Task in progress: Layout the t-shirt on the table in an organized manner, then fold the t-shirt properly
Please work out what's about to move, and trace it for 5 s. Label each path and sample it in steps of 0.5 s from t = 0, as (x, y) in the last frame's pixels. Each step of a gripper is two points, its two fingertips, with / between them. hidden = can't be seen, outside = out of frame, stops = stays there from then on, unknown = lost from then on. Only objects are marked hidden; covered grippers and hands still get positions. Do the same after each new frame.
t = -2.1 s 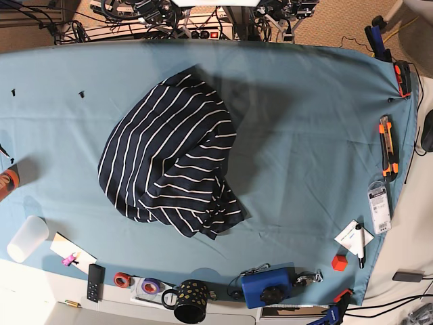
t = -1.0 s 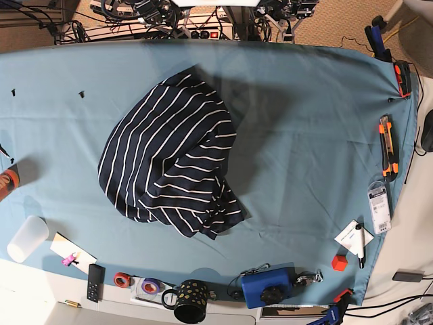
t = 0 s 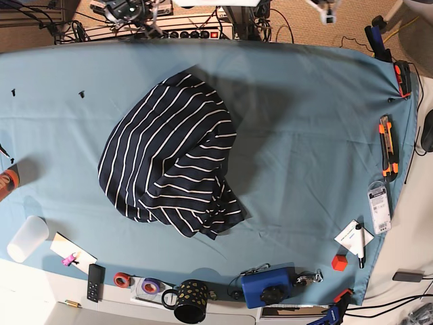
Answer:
navy striped t-shirt: (173, 156) (173, 156) (173, 156) (173, 156) (173, 156) (173, 156) (173, 156) (173, 156) (173, 156) (175, 160) (215, 180)
robot's left gripper: (318, 0)/(318, 0) outside outside (358, 20)/(357, 20) (365, 82)/(364, 82) (356, 129)/(339, 125) (327, 156)/(303, 142) (273, 141)/(253, 123) (226, 147)/(208, 127) (224, 157)/(223, 156) (325, 209)/(324, 209)
robot's right gripper: (150, 8)/(150, 8) (128, 9)/(127, 9) (123, 7)/(123, 7) (101, 47)/(101, 48) (94, 89)/(93, 90) (95, 105)/(82, 112) (108, 109)/(93, 118) (142, 126)/(127, 137) (92, 137)/(75, 141) (78, 138)/(61, 141) (81, 133)/(64, 137)

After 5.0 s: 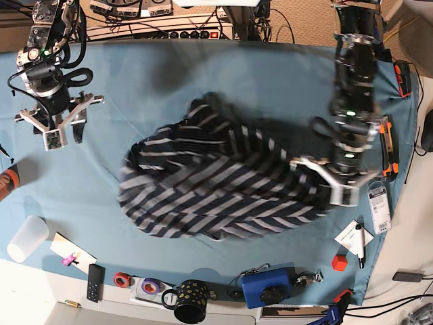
navy striped t-shirt: (215, 180) (220, 178) (222, 177) (219, 186) (213, 193) (209, 193) (204, 194) (202, 196) (242, 208) (244, 202) (244, 202)
robot's left gripper: (325, 209)/(324, 209) (349, 209)/(318, 201) (355, 200)/(322, 193) (354, 191)/(321, 184) (350, 175)/(318, 168) (346, 175)/(314, 168) (289, 177)/(262, 157) (295, 200)/(292, 199) (363, 234)/(362, 234) (372, 226)/(347, 225) (365, 218)/(341, 216)
robot's right gripper: (81, 133)/(64, 137) (127, 120)/(113, 128) (180, 121)/(167, 129) (168, 194)/(167, 195) (106, 255)/(104, 255) (122, 247)/(110, 247) (70, 222)/(58, 220) (78, 155)/(67, 154) (115, 154)/(104, 157) (169, 193)/(155, 200) (203, 232)/(189, 237)

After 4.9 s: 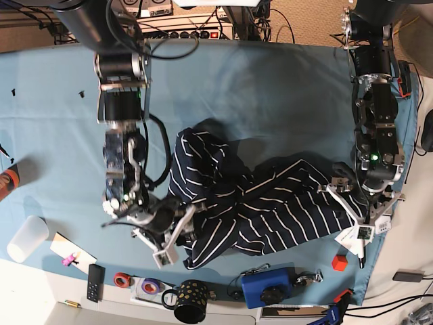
navy striped t-shirt: (244, 202) (244, 201) (244, 204) (248, 198) (248, 180) (220, 170) (204, 161) (200, 158) (200, 158) (212, 165) (227, 153)
robot's left gripper: (366, 221)/(342, 219) (365, 217)/(341, 215) (365, 217)/(341, 215) (366, 200)/(342, 197) (363, 174)/(339, 170) (349, 143)/(325, 136) (329, 153)/(306, 142) (319, 142)/(299, 133) (301, 133)/(300, 132) (360, 138)/(359, 137) (392, 104)/(391, 104)
robot's right gripper: (202, 228)/(187, 234) (208, 223)/(206, 223) (221, 264)/(219, 265) (252, 194)/(250, 195) (189, 130)/(188, 132) (96, 138)/(94, 139) (64, 132)/(62, 132) (58, 130)/(56, 130) (58, 130)/(56, 130) (64, 132)/(62, 132) (87, 107)/(86, 108)

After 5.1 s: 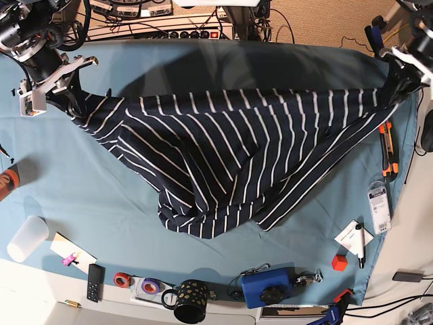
navy striped t-shirt: (230, 150) (213, 173) (200, 228) (200, 260) (216, 258) (222, 246) (220, 226) (227, 195) (224, 166) (223, 159) (223, 158)
robot's left gripper: (389, 106)/(388, 106) (335, 196)/(333, 196) (333, 313)/(331, 313) outside outside (380, 289)/(379, 289) (367, 221)/(367, 221) (354, 157)/(353, 157) (346, 101)/(345, 100) (337, 88)/(334, 86) (375, 106)/(366, 104)
robot's right gripper: (86, 108)/(84, 109) (79, 178)/(78, 178) (71, 303)/(70, 303) outside (78, 320)/(76, 320) (82, 320)/(80, 319) (95, 233)/(93, 233) (92, 146)/(91, 146) (98, 78)/(96, 78) (100, 69)/(97, 70) (124, 84)/(117, 90)

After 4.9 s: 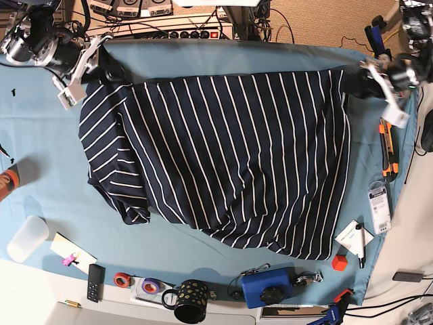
navy striped t-shirt: (223, 158) (223, 157) (223, 157) (223, 157) (223, 157) (222, 155) (221, 148) stops
robot's left gripper: (357, 99)/(349, 95) (414, 117)/(406, 116) (414, 117)/(406, 116) (414, 117)/(406, 116) (415, 119)/(407, 117) (416, 123)/(408, 122) (417, 125)/(409, 124) stops
robot's right gripper: (124, 70)/(117, 75) (87, 126)/(79, 129) (82, 121)/(75, 122) (102, 101)/(95, 103) (100, 101)/(99, 102) (80, 89)/(80, 89) (76, 32)/(76, 33) (84, 27)/(77, 30) (41, 94)/(33, 96) (79, 112)/(72, 113) (87, 107)/(86, 107)

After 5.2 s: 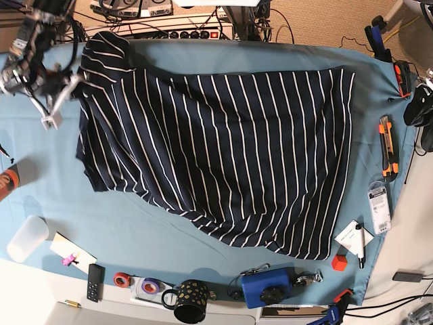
navy striped t-shirt: (222, 148) (212, 142) stops
robot's left gripper: (418, 127)/(410, 126) (418, 127)/(410, 126) (418, 127)/(410, 126) (418, 128)/(410, 126) (418, 127)/(410, 126) (412, 139)/(404, 138) stops
robot's right gripper: (81, 87)/(80, 88) (52, 48)/(51, 48) (47, 46)/(40, 48) (32, 132)/(26, 132) (77, 138)/(70, 139) (91, 170)/(90, 170) (111, 137)/(111, 138) (63, 152)/(53, 154) (82, 147)/(74, 147) (100, 152)/(100, 152) (130, 148)/(129, 148)

